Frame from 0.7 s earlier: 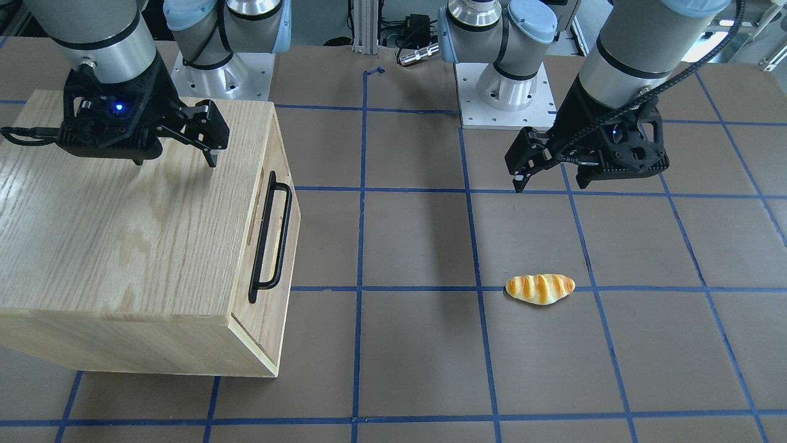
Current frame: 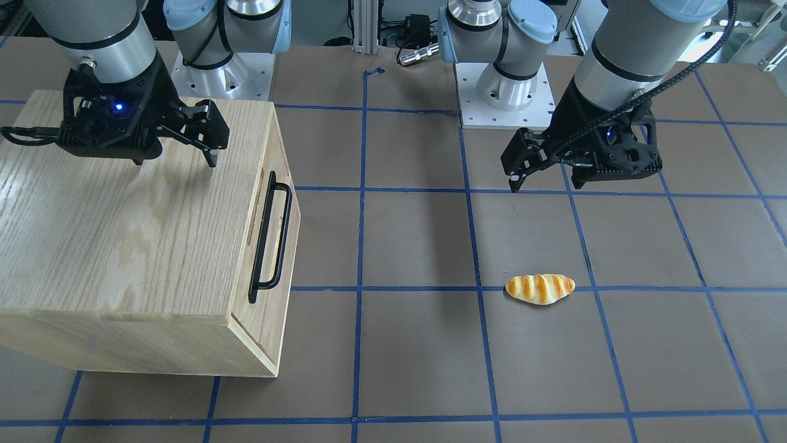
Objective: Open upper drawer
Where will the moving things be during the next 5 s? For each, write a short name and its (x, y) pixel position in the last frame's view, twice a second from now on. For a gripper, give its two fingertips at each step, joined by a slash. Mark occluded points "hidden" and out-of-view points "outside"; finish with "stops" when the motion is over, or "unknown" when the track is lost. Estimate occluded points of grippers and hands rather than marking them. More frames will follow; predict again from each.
robot's left gripper: (575, 178)/(516, 183) (576, 179)/(517, 184) (581, 178)/(522, 184) (576, 193)/(517, 199) (514, 191)/(459, 203) (435, 202)/(379, 208) (377, 216)/(320, 215) (349, 219)/(294, 216) (338, 227)/(284, 223) stops

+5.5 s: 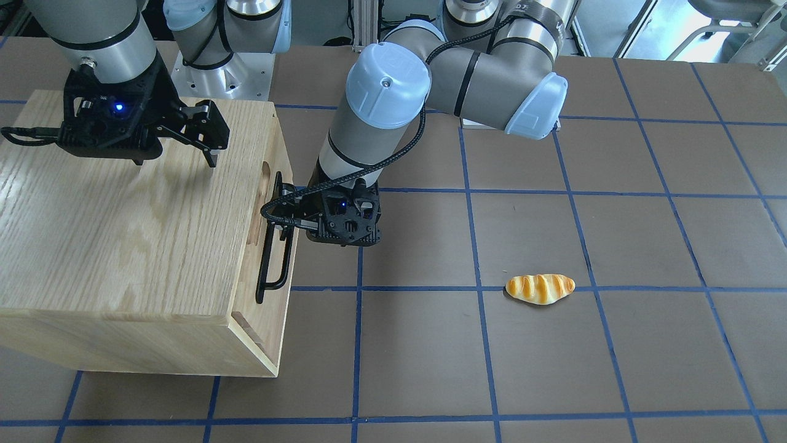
wooden upper drawer with black handle: (171, 236) (192, 236) (214, 236) (235, 237) (257, 237) (273, 238) (286, 238) (295, 239) stops
robot's left gripper: (346, 232)/(293, 230) (360, 239)/(306, 238) (389, 252)/(336, 253) (411, 259)/(358, 261) (429, 264)/(377, 266) (446, 266)/(394, 269) (459, 268)/(406, 270) (469, 270)/(417, 273) (481, 256)/(427, 260) (527, 219)/(469, 227) (590, 195)/(530, 201)

